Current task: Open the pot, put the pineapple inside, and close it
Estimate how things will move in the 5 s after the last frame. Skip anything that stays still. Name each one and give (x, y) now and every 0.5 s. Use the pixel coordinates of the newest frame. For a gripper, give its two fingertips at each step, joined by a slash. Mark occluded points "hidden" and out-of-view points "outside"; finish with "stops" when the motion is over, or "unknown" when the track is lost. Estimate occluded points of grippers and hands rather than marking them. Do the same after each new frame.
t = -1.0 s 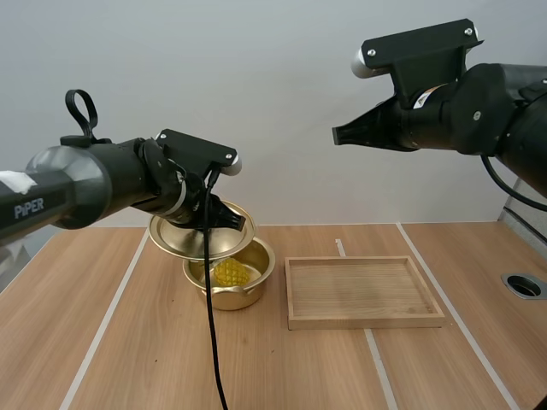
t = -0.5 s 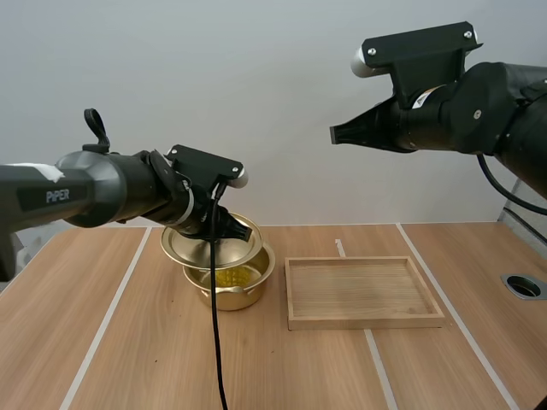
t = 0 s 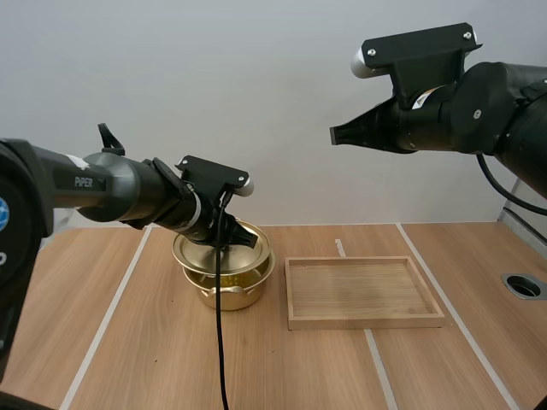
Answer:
gold pot lid with black knob: (221, 248) (224, 255) (227, 257) stops
robot's left gripper: (219, 229)/(232, 234) (221, 238)/(234, 243) (225, 242)/(237, 247) (227, 243)/(239, 247) (227, 243)/(239, 247) (208, 238)/(240, 253) (201, 191)/(236, 206) (178, 88)/(225, 106) (151, 32)/(210, 56) outside (137, 76)/(137, 76)
robot's right gripper: (375, 124)/(375, 124) (375, 125)/(375, 125) (375, 125)/(375, 125) (375, 125)/(375, 125) (375, 125)/(375, 125) (375, 125)/(375, 125) (376, 121)/(376, 121) (380, 105)/(380, 105) (387, 77)/(387, 77) (439, 28)/(439, 28) (435, 145)/(435, 145)

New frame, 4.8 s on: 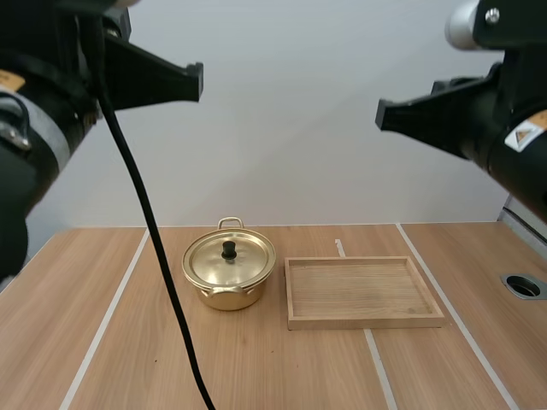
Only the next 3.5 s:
robot's left gripper: (120, 19)/(120, 19) (148, 145)/(148, 145) (142, 214)/(142, 214) (142, 215)/(142, 215) (143, 216)/(143, 216) (157, 267)/(157, 267) (158, 272)/(158, 272) (158, 272)/(158, 272)
robot's right gripper: (440, 91)/(440, 91) (422, 203)/(422, 203) (415, 233)/(415, 233) (413, 245)/(413, 245) (413, 247)/(413, 247) (399, 288)/(399, 288) (397, 298)/(397, 298) (396, 299)/(396, 299)

